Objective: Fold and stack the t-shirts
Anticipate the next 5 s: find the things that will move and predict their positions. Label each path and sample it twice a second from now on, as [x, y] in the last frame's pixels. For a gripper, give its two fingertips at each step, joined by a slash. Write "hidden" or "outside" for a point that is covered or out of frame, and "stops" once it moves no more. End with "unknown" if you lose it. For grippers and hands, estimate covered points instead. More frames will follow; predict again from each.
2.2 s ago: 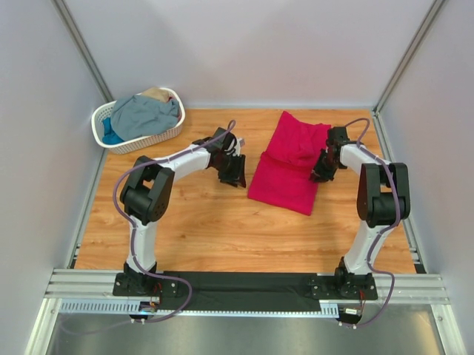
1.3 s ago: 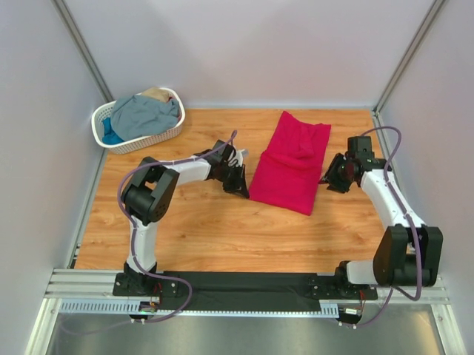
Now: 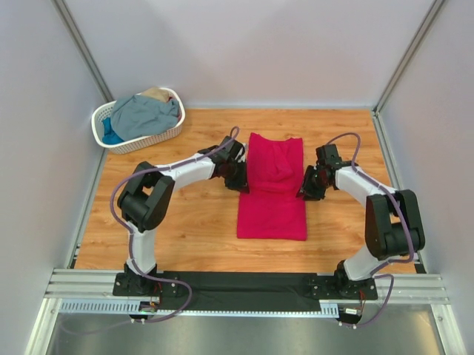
robot's left gripper: [248, 191]/[249, 191] [250, 180]/[251, 180] [246, 174]/[246, 174] [255, 192]/[255, 192] [260, 181]/[260, 181] [236, 190]/[242, 190] [230, 230]/[237, 230] [234, 238]/[241, 238] [238, 237]/[238, 237] [239, 228]/[239, 228] [243, 202]/[243, 202]
robot's right gripper: [297, 196]/[302, 198] [299, 192]/[305, 195] [297, 191]/[298, 191] [290, 192]/[290, 192] [298, 189]/[299, 190] [301, 219]/[310, 224] [301, 235]/[310, 241] [304, 239]/[304, 239] [307, 238]/[307, 238] [308, 242]/[308, 242] [313, 215]/[313, 215]

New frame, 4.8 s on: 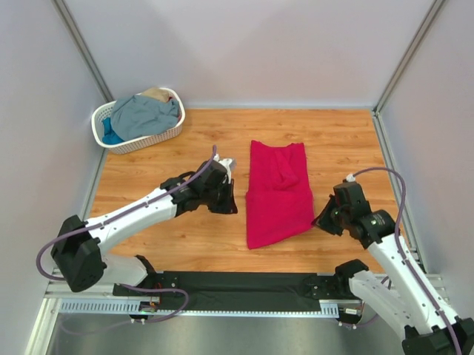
magenta t-shirt: [278, 194] [281, 196] [281, 196] [281, 196] [279, 197] [277, 190] [278, 178] [278, 171] [278, 163] stops
robot's left gripper: [237, 211]/[237, 211] [235, 243]/[241, 244] [246, 252]/[253, 253] [253, 250]/[258, 250] [248, 246]/[248, 246] [243, 225]/[243, 225] [251, 175]/[251, 175] [258, 141]/[258, 141] [251, 139]/[256, 137] [252, 134]/[257, 133] [255, 137]/[260, 137]
robot's right gripper: [314, 223]/[314, 223] [315, 230]/[315, 230] [316, 233]/[316, 233] [316, 233]/[316, 233] [314, 236]/[314, 236] [312, 225]/[312, 225] [315, 184]/[315, 184] [311, 152]/[311, 152] [301, 133]/[305, 135] [304, 149]/[311, 151] [300, 146]/[303, 147]

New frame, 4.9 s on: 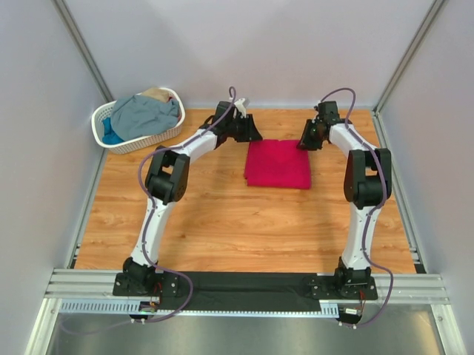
robot's left gripper: [257, 138]/[262, 138] [246, 127]/[251, 126] [258, 126]/[262, 126] [252, 134]/[256, 133] [255, 142]/[259, 142] [255, 174]/[259, 174] [249, 172]/[253, 171] [222, 166]/[228, 168] [198, 198]/[212, 204] [194, 197]/[209, 203] [194, 198]/[208, 204]
robot's right gripper: [299, 147]/[302, 148] [300, 132]/[305, 135] [281, 150]/[281, 150] [274, 172]/[274, 172] [281, 159]/[281, 160] [296, 148]/[297, 149] [301, 140]/[302, 142] [287, 156]/[303, 162] [304, 189]/[328, 196] [304, 181]/[328, 191] [299, 163]/[315, 173]

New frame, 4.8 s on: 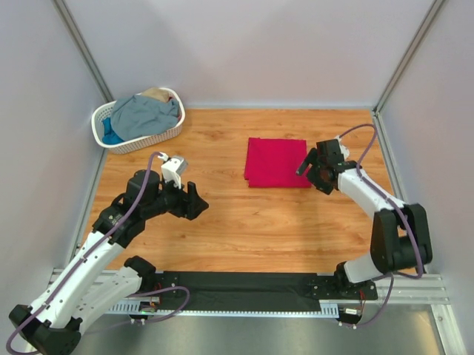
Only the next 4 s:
magenta t-shirt: [278, 163] [278, 163] [280, 162] [291, 157] [320, 146] [340, 138] [345, 137] stops
robot's left gripper: [193, 198]/[208, 204] [197, 200]/[211, 206] [200, 200]/[213, 207] [201, 200]/[213, 207] [201, 201]/[214, 207] [202, 203]/[215, 208] [202, 202]/[214, 208] [200, 196]/[213, 202] [190, 181]/[203, 190]
robot's right gripper: [299, 174]/[317, 186] [302, 154]/[311, 159] [304, 159]/[306, 160] [316, 149]/[316, 149] [349, 139]/[349, 139] [371, 131]/[371, 131] [367, 132]/[377, 138] [362, 124]/[385, 140] [319, 185]/[339, 193]

